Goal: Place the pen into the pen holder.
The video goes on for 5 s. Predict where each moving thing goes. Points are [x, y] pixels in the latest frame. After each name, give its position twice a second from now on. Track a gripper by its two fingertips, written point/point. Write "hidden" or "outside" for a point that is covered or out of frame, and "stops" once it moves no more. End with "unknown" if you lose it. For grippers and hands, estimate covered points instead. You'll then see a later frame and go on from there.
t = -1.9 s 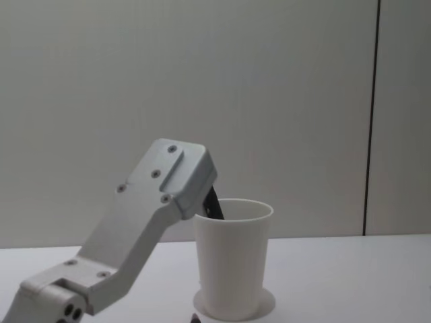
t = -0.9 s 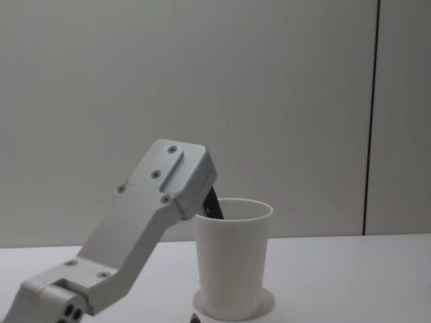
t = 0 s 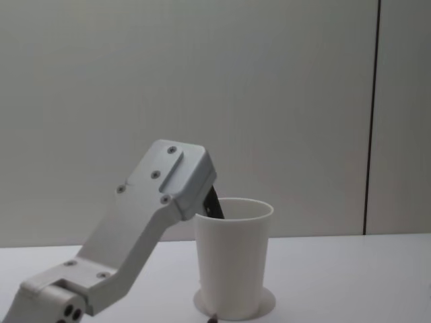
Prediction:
black ballpoint pen: [213, 321] [231, 321] [231, 321] [231, 321] [202, 320] [117, 304] [36, 251] [16, 185] [44, 137] [106, 89] [171, 44]
left gripper: outside outside outside outside outside [110, 295]/[124, 306] [50, 271]/[63, 283] outside [37, 127]/[50, 136] [102, 77]/[116, 86] [166, 32]/[180, 39]

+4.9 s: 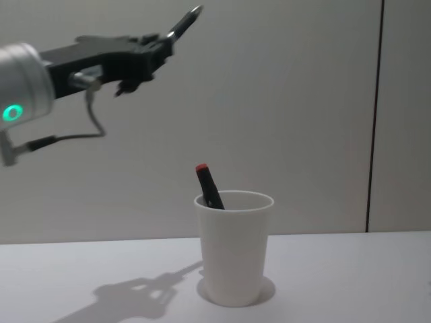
black ballpoint pen: [160, 51] [217, 15] [246, 5] hidden [246, 1] [242, 2] [237, 4] stops
left gripper: [154, 40]/[168, 48] [215, 0]/[228, 3] outside outside outside outside outside outside outside outside outside
right gripper: outside [417, 120]/[430, 121] [385, 65]/[430, 71] [389, 18]/[430, 20] [392, 0]/[430, 0] outside outside outside outside outside outside

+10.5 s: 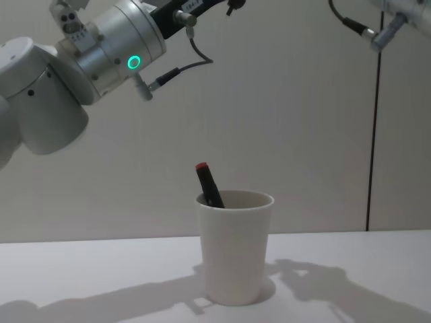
black ballpoint pen: [236, 5] [230, 3] [230, 3] hidden hidden [290, 6] [285, 46] [259, 90] [239, 109] [231, 125] [229, 140]
right gripper: outside outside outside outside outside outside [278, 37]/[289, 40] [253, 60]/[265, 62] [231, 80]/[243, 82] [220, 95]/[232, 97] [216, 112]/[228, 113]

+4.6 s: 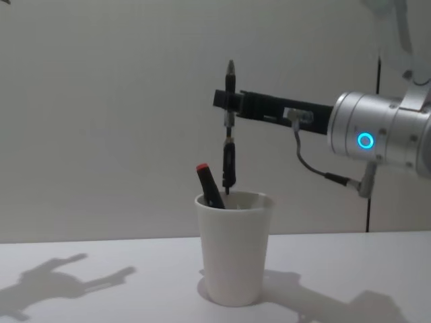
black ballpoint pen: [230, 128] [228, 143] [230, 208] [225, 230] stops
left gripper: outside outside outside outside outside outside outside [117, 34]/[176, 61] [142, 114]/[203, 136] [150, 143]/[213, 166] [150, 143]/[213, 166]
right gripper: [218, 98]/[230, 100] [215, 115]/[228, 116] [209, 121]/[243, 123] [224, 113]/[279, 114] [278, 90]/[333, 89] [332, 66]/[387, 63] [354, 70]/[409, 66] [361, 119]/[420, 112] [369, 164]/[430, 155] [372, 178]/[430, 167] [372, 178]/[430, 167]

